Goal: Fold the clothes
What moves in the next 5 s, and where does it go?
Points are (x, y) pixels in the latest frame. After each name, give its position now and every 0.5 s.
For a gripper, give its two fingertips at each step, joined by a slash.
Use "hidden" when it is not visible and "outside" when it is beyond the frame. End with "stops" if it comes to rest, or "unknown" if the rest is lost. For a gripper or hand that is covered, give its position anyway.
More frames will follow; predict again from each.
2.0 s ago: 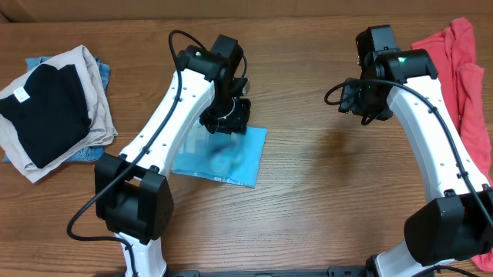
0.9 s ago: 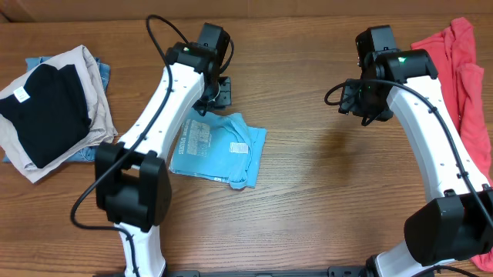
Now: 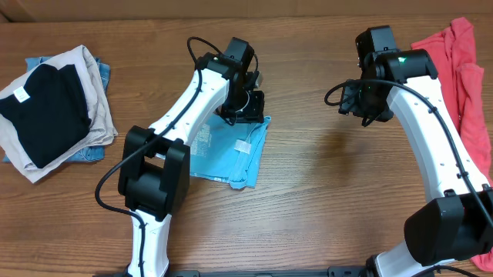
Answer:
light blue printed t-shirt: (219, 150) (219, 150) (219, 150) (228, 150) (232, 151) (234, 151) stops
robot's left gripper: (252, 121)/(262, 120) (229, 137)/(239, 136) (248, 143)/(258, 143) (273, 153)/(283, 153) (256, 158)/(268, 158) (258, 172)/(270, 174) (268, 190)/(281, 192) (268, 181)/(286, 184) (267, 178)/(284, 183) (227, 94)/(250, 99) (201, 89)/(221, 89)
robot's right gripper: (346, 109)/(368, 113) (346, 109)/(368, 113) (346, 111)/(368, 115) (346, 111)/(368, 115) (346, 110)/(368, 115) (346, 111)/(368, 115) (346, 111)/(368, 115) (346, 111)/(368, 115) (346, 111)/(368, 115) (322, 111)/(342, 114) (264, 133)/(279, 133)

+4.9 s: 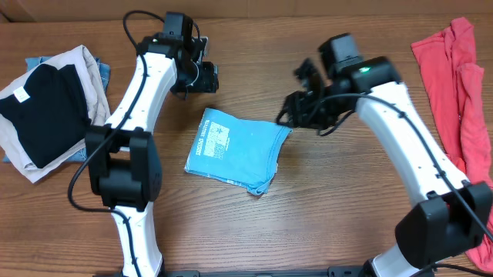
light blue printed t-shirt: (236, 151) (236, 151) (229, 159) (227, 164) (227, 164) (227, 164) (228, 165) (226, 149) (179, 113) (109, 68) (55, 78)
robot's left gripper: (198, 87)/(219, 86) (203, 111)/(218, 111) (172, 155)/(185, 156) (158, 140)/(179, 141) (196, 88)/(224, 92) (224, 108)/(248, 110) (238, 139)/(249, 140) (237, 131)/(238, 131) (159, 63)/(160, 63) (81, 35)/(82, 35) (27, 48)/(28, 48)
robot's right gripper: (275, 125)/(290, 126) (248, 163)/(263, 162) (259, 163)/(275, 164) (283, 156)/(300, 159) (286, 155)/(304, 158) (287, 156)/(304, 158) (287, 155)/(304, 158) (290, 156)/(308, 158) (315, 148)/(333, 152) stops

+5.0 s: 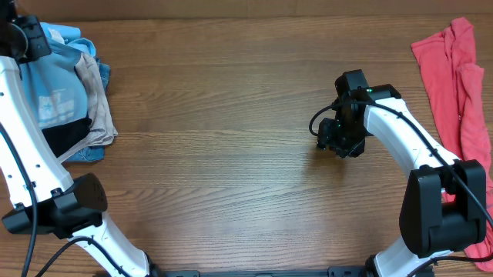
light blue printed t-shirt: (55, 78) (65, 88) (60, 97) (55, 106) (46, 107) (44, 109) (43, 110) (43, 110) (43, 110) (43, 110) (47, 110)
robot's left gripper: (27, 48)/(28, 48) (42, 61)/(43, 60) (30, 69)/(31, 68) (18, 78)/(19, 77) (9, 84)/(13, 81) outside/(19, 74) outside (51, 58)/(62, 36) (72, 86)/(82, 72) (73, 86)/(84, 78) (82, 95)/(102, 91)

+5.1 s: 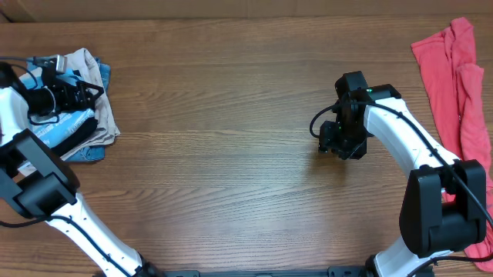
robot's left gripper: (81, 95)/(103, 92) (79, 93)/(100, 87) (66, 88)/(83, 69) (71, 129)/(82, 108) (79, 123)/(90, 106) (100, 124)/(107, 107) (104, 133)/(115, 115) (112, 101)/(141, 96) (145, 88)/(181, 91) (120, 115)/(164, 118) (118, 152)/(163, 154)
robot's right gripper: (320, 151)/(339, 155) (320, 151)/(339, 155) (320, 151)/(340, 155) (321, 151)/(340, 155) (321, 151)/(340, 155) (321, 151)/(340, 155) (321, 151)/(340, 155) (311, 108)/(346, 113) (311, 92)/(347, 95) (324, 90)/(363, 93) (358, 133)/(399, 144)

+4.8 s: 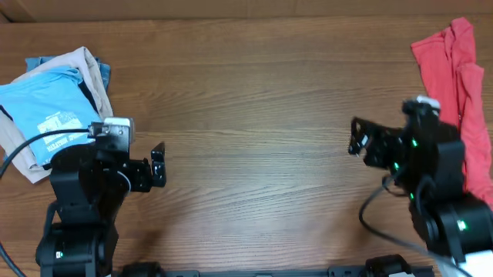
robot's left gripper: (115, 142)/(161, 144) (120, 157)/(164, 158) (120, 157)/(164, 158) (120, 158)/(165, 159) (120, 158)/(165, 159) (120, 158)/(165, 159) (120, 158)/(165, 159) (130, 171)/(175, 177) (140, 160)/(182, 165) stops
robot's right gripper: (353, 120)/(394, 130) (355, 136)/(397, 148) (354, 138)/(394, 150) (366, 155)/(405, 160) (352, 156)/(392, 154) stops

